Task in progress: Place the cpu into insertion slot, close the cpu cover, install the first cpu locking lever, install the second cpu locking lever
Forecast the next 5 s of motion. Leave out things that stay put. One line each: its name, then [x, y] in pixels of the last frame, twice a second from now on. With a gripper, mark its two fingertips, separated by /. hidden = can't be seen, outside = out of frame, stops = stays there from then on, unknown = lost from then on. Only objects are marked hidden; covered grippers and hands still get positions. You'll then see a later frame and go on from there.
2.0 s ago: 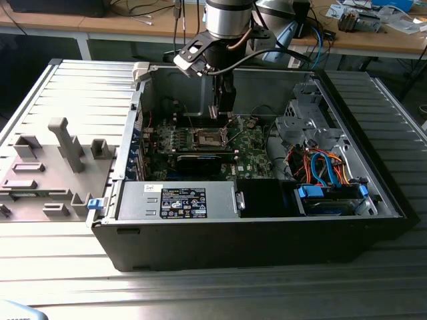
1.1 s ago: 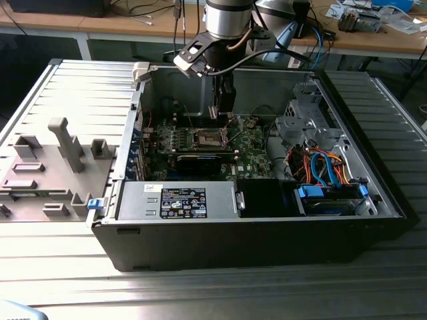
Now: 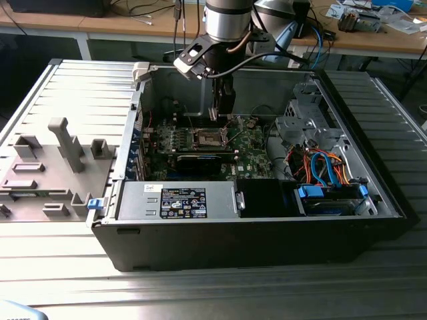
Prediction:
cpu chip: [218, 121] [218, 123] [217, 126] [217, 127] [217, 127] [216, 128] [216, 129] stops
gripper: [221, 123]/[219, 111] [221, 128]/[218, 115] [221, 128]/[218, 116] [220, 129]/[218, 117] [220, 130]/[218, 117] [220, 131]/[218, 118] [220, 132]/[217, 119] [219, 132]/[216, 119] stops

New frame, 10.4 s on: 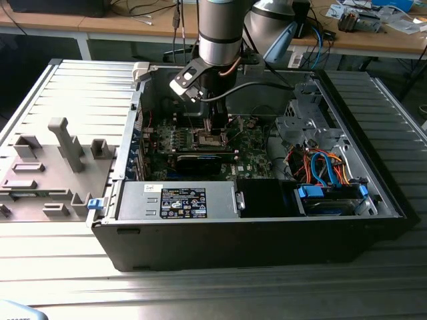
gripper: [215, 134]/[213, 121] [215, 135]/[213, 122] [215, 135]/[213, 122] [215, 135]/[213, 122] [215, 136]/[213, 123] [215, 136]/[213, 123] [215, 136]/[213, 123] [215, 137]/[213, 124] [210, 142]/[209, 129] stops

